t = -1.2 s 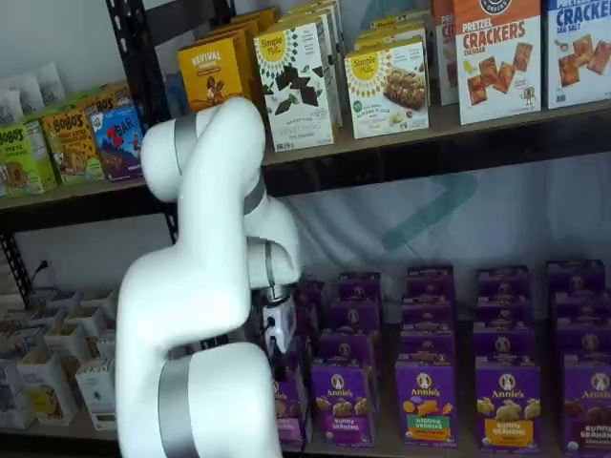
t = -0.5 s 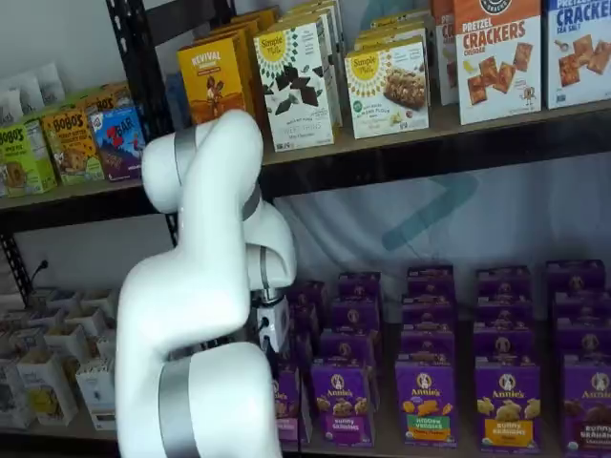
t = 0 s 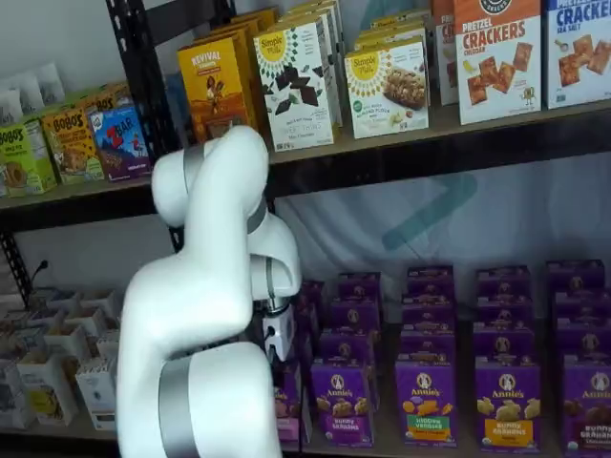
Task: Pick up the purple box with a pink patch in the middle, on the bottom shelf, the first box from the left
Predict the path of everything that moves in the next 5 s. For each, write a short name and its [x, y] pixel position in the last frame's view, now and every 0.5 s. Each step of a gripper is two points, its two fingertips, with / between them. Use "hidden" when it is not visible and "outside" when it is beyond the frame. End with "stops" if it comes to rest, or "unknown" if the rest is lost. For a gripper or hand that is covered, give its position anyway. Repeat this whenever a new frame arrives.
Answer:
gripper: [280, 384]/[290, 357] [280, 390]/[290, 363] [281, 397]/[290, 370] [280, 399]/[290, 372] [281, 398]/[288, 378] [280, 398]/[287, 378] [282, 396]/[288, 380] [284, 395]/[288, 382] [285, 393]/[289, 382] [286, 395]/[289, 384] [280, 391]/[284, 380]

